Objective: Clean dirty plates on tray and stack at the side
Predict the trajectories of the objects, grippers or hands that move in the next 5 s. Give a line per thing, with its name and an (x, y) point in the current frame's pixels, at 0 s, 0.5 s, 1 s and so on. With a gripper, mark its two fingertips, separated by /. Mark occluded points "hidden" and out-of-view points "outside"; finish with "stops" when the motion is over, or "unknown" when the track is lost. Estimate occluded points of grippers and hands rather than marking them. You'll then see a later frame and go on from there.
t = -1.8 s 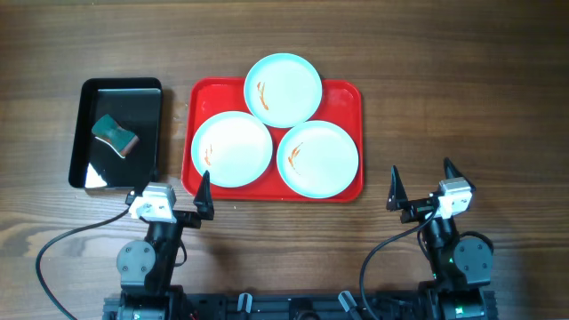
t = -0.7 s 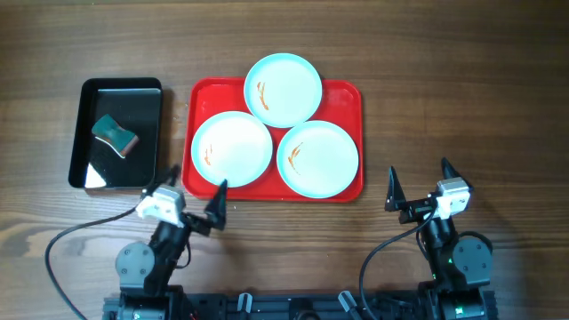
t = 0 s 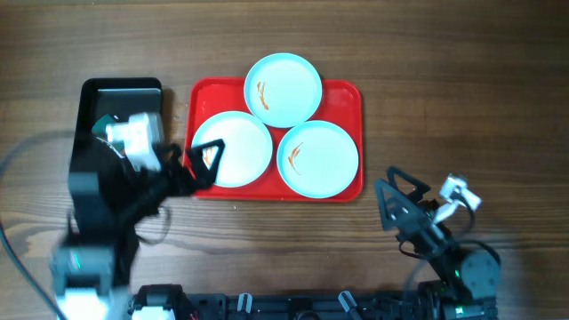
green sponge: (115, 135) (115, 135) (115, 135) (115, 135) (116, 136) (117, 137) (120, 139) (115, 133) (119, 148) (208, 140) (233, 149)
robot's left gripper: (181, 150)/(221, 150) (75, 140)/(109, 102) (93, 153)/(124, 117) (92, 154)/(123, 119) (104, 143)/(104, 143) (100, 150)/(116, 133) (110, 137)/(122, 123) (106, 126)/(106, 126) (114, 140)/(114, 140) (208, 126)/(208, 126) (232, 139)/(232, 139)
robot's right gripper: (377, 180)/(389, 169) (295, 129)/(333, 120) (260, 132)/(278, 132) (262, 139)/(267, 138) stops

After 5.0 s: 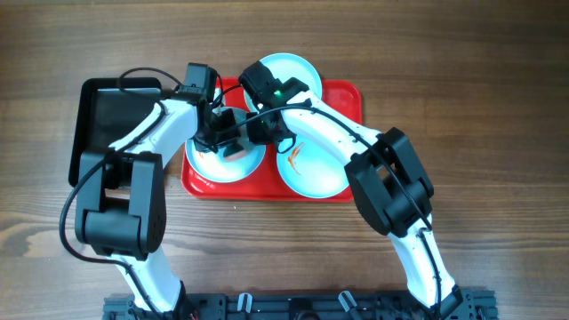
green sponge: (233, 149) (218, 153) (219, 158) (211, 157) (203, 154) (202, 150) (201, 146) (216, 151) (216, 157) hidden (121, 137)
light blue plate: (226, 145) (226, 145) (226, 145) (226, 144) (226, 143) (226, 143) (226, 143) (226, 144) (226, 144) (225, 145) (233, 127)
robot's left gripper: (232, 139)/(232, 139) (203, 147)/(222, 142) (218, 149)/(218, 149) (222, 149)/(222, 149) (195, 143)/(195, 143) (231, 134)/(232, 134) (205, 136)/(205, 136) (218, 139)/(218, 139) (212, 151)/(212, 151) (182, 131)/(183, 131) (107, 125)/(107, 125)

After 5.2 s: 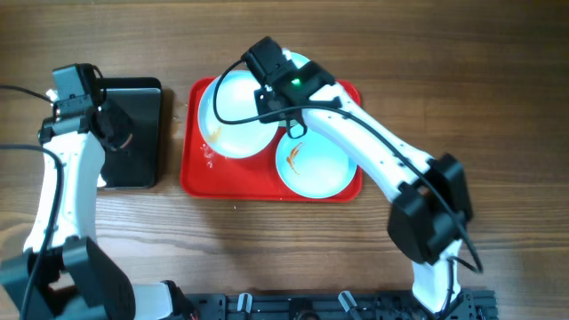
green sponge: (121, 137) (124, 151) (122, 152) (133, 150) (169, 144) (204, 140) (209, 141) (215, 142) (218, 145) (236, 166) (245, 175)
light blue plate: (238, 115) (228, 116) (228, 118) (250, 100) (346, 74) (431, 84) (438, 93) (444, 101) (448, 106) stops
light blue plate: (317, 159) (317, 159) (317, 159) (317, 159) (317, 159) (315, 159) (310, 158) (306, 158) (287, 158) (264, 157) (256, 157)
robot's left gripper: (108, 129)/(108, 128) (117, 140)/(117, 140) (111, 144)/(111, 144) (119, 139)/(119, 139) (154, 137)/(154, 137) (209, 140)/(209, 140) (209, 139)/(209, 139) (220, 143)/(220, 143) (218, 144)/(218, 144) (240, 167)/(241, 167) (235, 162)/(254, 158)
robot's right gripper: (277, 105)/(277, 105) (258, 94)/(258, 94) (224, 77)/(224, 77) (269, 78)/(270, 78) (399, 65)/(399, 65) (489, 107)/(493, 112) (346, 106)/(370, 115) (330, 141)/(359, 136) (323, 150)/(324, 150) (290, 149)/(290, 149) (293, 155)/(306, 154)

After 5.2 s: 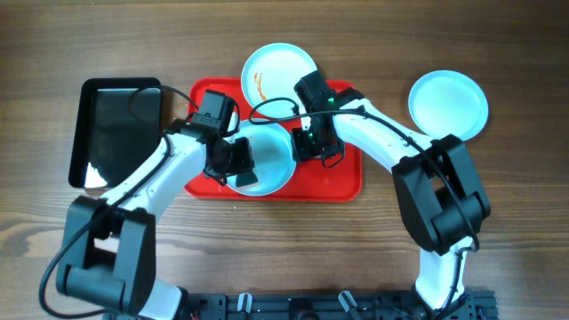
green sponge: (245, 175) (254, 171) (254, 158) (242, 151) (252, 151) (253, 157) (251, 164) (249, 170) hidden hidden hidden
robot's left gripper: (238, 167)/(252, 164) (259, 164)/(260, 164) (247, 146)/(247, 146) (252, 138)/(252, 138) (256, 144)/(257, 144) (221, 153)/(221, 153) (281, 161)/(282, 161) (229, 159)/(229, 159) (215, 124)/(215, 124) (247, 166)/(247, 166) (216, 133)/(216, 132)

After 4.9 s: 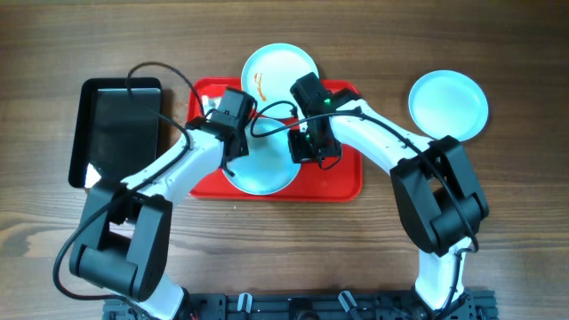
green sponge: hidden (160, 133) (146, 139) (136, 143) (136, 143) (136, 143) (137, 143) (139, 143) (153, 139) (210, 126) (216, 131)
light blue plate: (261, 156) (273, 148) (278, 134) (279, 121) (271, 121) (265, 126) (345, 101) (450, 73) (448, 105) stops
light blue plate: (280, 80) (280, 80) (280, 80) (280, 80) (280, 80) (280, 80) (280, 80) (280, 80) (280, 80) (280, 85) (277, 108)
robot's left gripper: (221, 145)/(221, 145) (167, 116)/(168, 116) (124, 135)/(125, 135) (126, 136)/(126, 136) (126, 136)/(126, 136) (126, 136)/(126, 136) (126, 136)/(126, 136) (128, 135)/(128, 135) (128, 134)/(128, 134) (212, 128)/(213, 128) (214, 132)/(214, 132)
robot's right gripper: (301, 160)/(302, 160) (309, 151)/(310, 151) (316, 105)/(317, 105) (288, 102)/(288, 102) (278, 103)/(278, 103) (274, 109)/(275, 109) (324, 80)/(324, 80) (509, 97)/(509, 97) (458, 82)/(469, 101) (307, 91)/(329, 97) (310, 102)/(311, 102)

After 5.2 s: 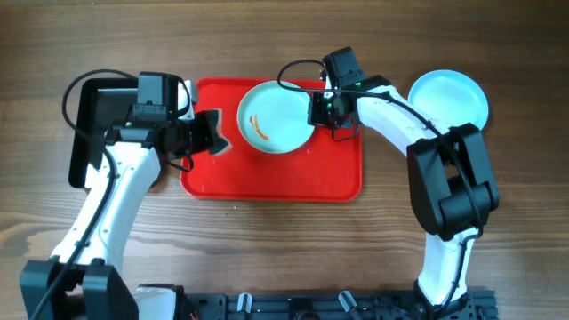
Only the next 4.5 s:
green sponge: (219, 133) (218, 140) (217, 147) (223, 155) (251, 168) (254, 155) (250, 154) (226, 149) (211, 144) (215, 153)
light blue plate: (276, 117) (273, 132) (270, 147) (267, 158) (263, 154) (263, 154) (263, 155) (268, 151) (278, 146) (279, 151)
robot's left gripper: (214, 136)/(214, 136) (213, 164)/(214, 164) (205, 156)/(205, 156) (220, 148)/(220, 148) (260, 161)/(260, 161) (217, 146)/(217, 146) (270, 158)/(271, 158) (218, 153)/(218, 153) (204, 127)/(204, 127) (210, 145)/(210, 145)
robot's right gripper: (315, 120)/(315, 120) (307, 145)/(308, 145) (305, 150)/(305, 149) (305, 150)/(305, 150) (300, 151)/(300, 151) (298, 154)/(298, 154) (303, 152)/(303, 152) (295, 154)/(295, 154) (328, 110)/(328, 110) (311, 143)/(329, 141)

